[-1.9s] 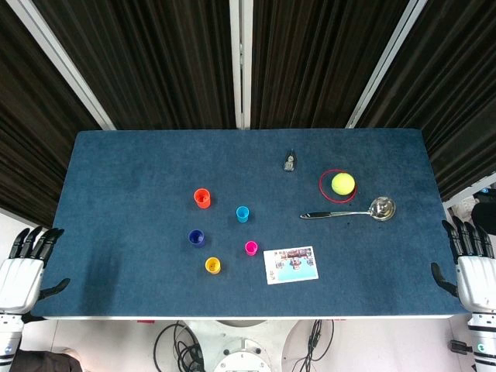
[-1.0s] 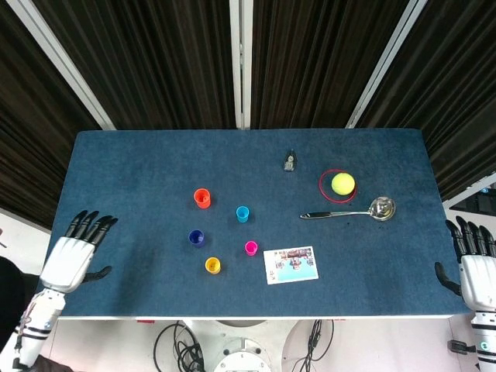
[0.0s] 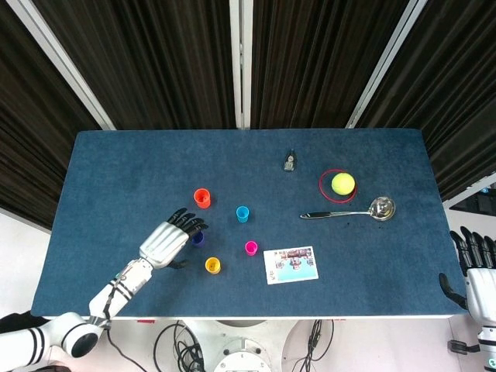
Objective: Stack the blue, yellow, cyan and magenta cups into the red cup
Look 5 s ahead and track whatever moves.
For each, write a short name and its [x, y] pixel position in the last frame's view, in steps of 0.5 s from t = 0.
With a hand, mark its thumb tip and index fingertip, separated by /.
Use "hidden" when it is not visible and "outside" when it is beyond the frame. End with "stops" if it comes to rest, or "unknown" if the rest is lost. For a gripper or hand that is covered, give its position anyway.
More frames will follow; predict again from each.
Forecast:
dark blue cup: [197, 238] [197, 238] [197, 238] [198, 238] [201, 232] [206, 200] [202, 195] [199, 191] [201, 194] [202, 198] [202, 198]
left robot hand: [188, 262]/[208, 226] [194, 252]/[209, 226] [194, 249]/[207, 230] [197, 249]/[206, 232] [201, 243]/[211, 228] [208, 209]/[214, 193] [205, 204]/[210, 188] [203, 200]/[207, 185] [203, 202]/[210, 182] [205, 207]/[215, 182] [177, 260]/[191, 230]
right robot hand: [441, 274]/[451, 231] [443, 274]/[453, 232] [444, 273]/[454, 232] [443, 273]/[453, 231] [444, 273]/[453, 231] [445, 273]/[456, 231] [448, 273]/[460, 231] [449, 273]/[460, 231] [447, 273]/[459, 230] [449, 271]/[461, 229] [449, 267]/[460, 224]

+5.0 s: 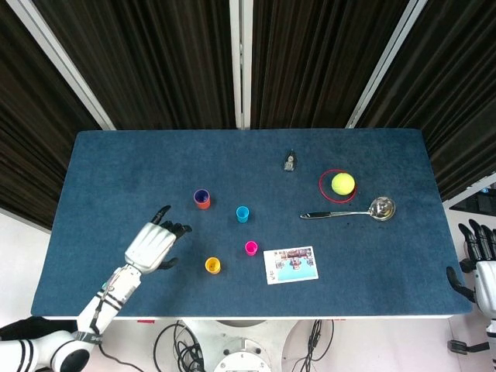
yellow cup: [213, 266] [213, 266] [213, 266] [213, 266] [213, 265] [213, 252] [206, 207] [203, 196] stops
left robot hand: [177, 260]/[191, 230] [197, 280]/[217, 247] [212, 277]/[232, 252] [210, 276]/[225, 256] [212, 274]/[225, 258] [214, 261]/[222, 245] [209, 216]/[213, 201] [207, 205]/[210, 189] [203, 202]/[209, 180] [218, 216]/[229, 190] [236, 234]/[256, 205]

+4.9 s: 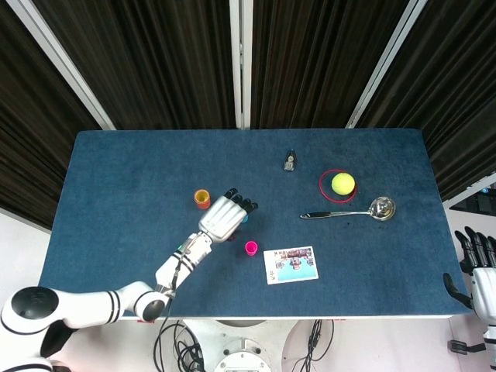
cyan cup: [243, 214] [243, 214] [243, 214] [244, 213] [228, 203] [204, 190] [200, 195] stops
left robot hand: [236, 236]/[257, 206] [236, 227]/[252, 203] [238, 222]/[251, 204] [241, 221]/[252, 205] [227, 210]/[235, 194] [204, 197]/[210, 181] [200, 201]/[208, 179] [210, 216]/[224, 187] [225, 246]/[245, 219] [235, 260]/[257, 237] [246, 258]/[267, 239]

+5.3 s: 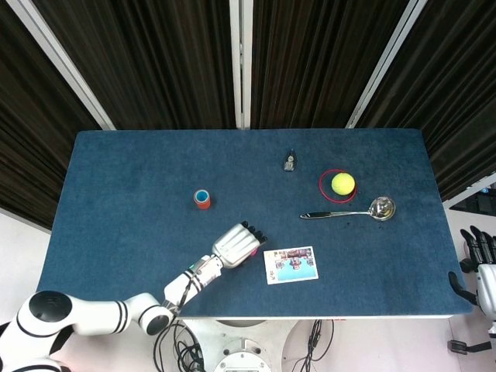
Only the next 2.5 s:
magenta cup: [251, 248] [251, 247] [245, 232] [211, 194] [201, 193] [199, 193]
left robot hand: [249, 257]/[266, 241] [250, 254]/[263, 241] [244, 239]/[255, 224] [213, 202]/[219, 186] [203, 201]/[207, 184] [201, 201]/[205, 184]

